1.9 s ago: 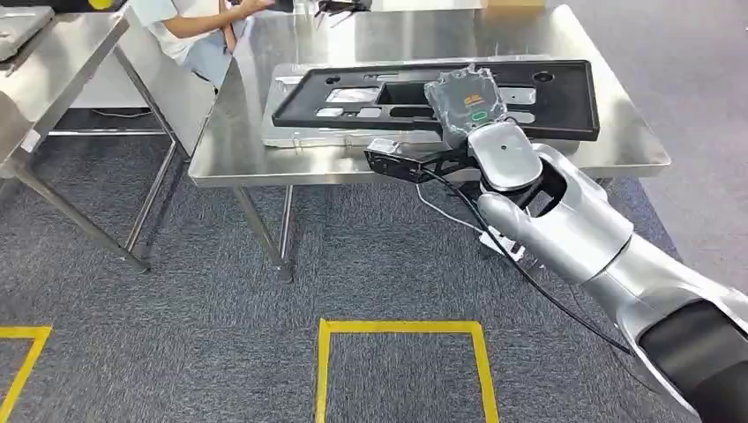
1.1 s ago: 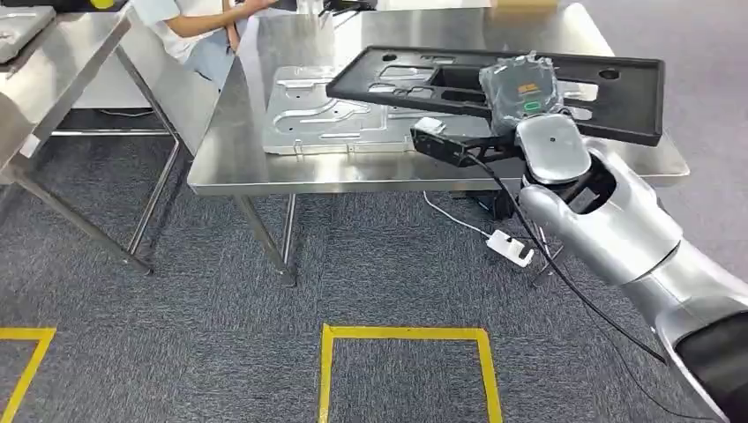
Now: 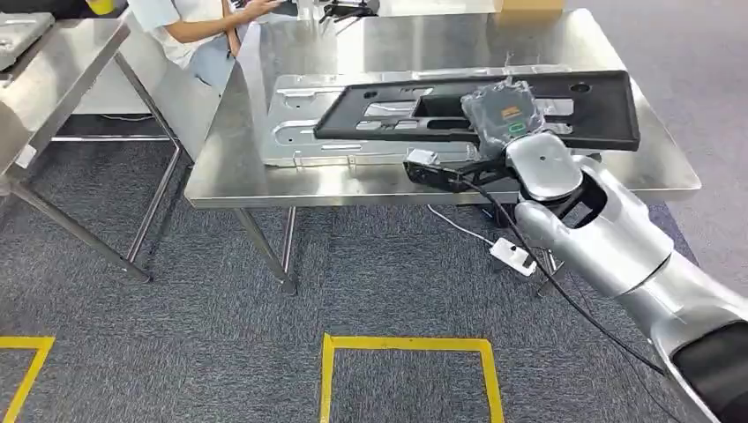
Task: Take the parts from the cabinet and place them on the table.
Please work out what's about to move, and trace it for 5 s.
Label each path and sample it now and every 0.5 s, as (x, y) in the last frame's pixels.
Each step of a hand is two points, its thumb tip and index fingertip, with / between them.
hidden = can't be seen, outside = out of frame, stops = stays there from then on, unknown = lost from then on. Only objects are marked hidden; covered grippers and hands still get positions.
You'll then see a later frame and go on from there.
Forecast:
black plastic panel: (482, 111) (447, 110) (427, 110) (428, 113) (434, 116) (441, 117) (453, 118) (453, 121) (452, 125) (449, 129) (445, 133)
five-fingered robot hand: (479, 134)/(477, 106) (449, 137)/(443, 107) (431, 137)/(424, 107) (433, 138)/(426, 109) (439, 142)/(432, 113) (445, 144)/(438, 115) (455, 145)/(449, 115) (455, 148)/(449, 118) (455, 151)/(449, 122) (452, 156)/(447, 126) (450, 161)/(444, 131)

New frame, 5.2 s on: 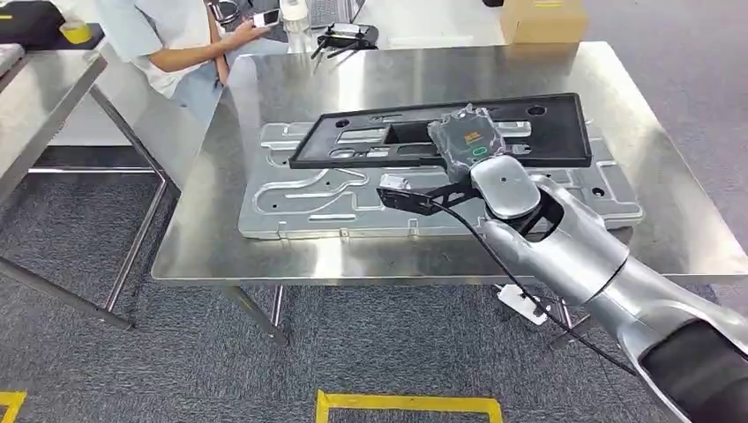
black plastic panel: (444, 134) (439, 137) (443, 138) (446, 140) (446, 143) (446, 146) (448, 147) (446, 153) (451, 160) (438, 191) (434, 198)
five-fingered robot hand: (449, 162)/(443, 132) (444, 165)/(438, 134) (448, 167)/(441, 136) (450, 169)/(443, 138) (451, 171)/(444, 141) (450, 174)/(444, 144) (451, 176)/(446, 145) (451, 181)/(447, 151) (455, 186)/(454, 155) (426, 191)/(437, 135) (418, 191)/(432, 129)

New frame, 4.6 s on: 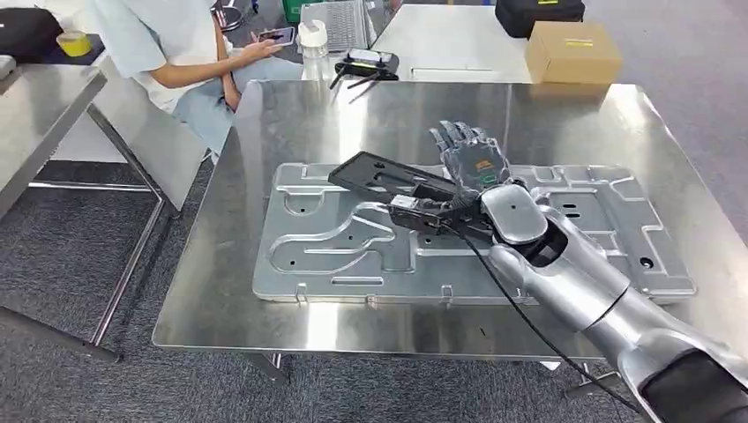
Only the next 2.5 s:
black plastic panel: (435, 199) (434, 198) (433, 193) (433, 168) (432, 144) (431, 130)

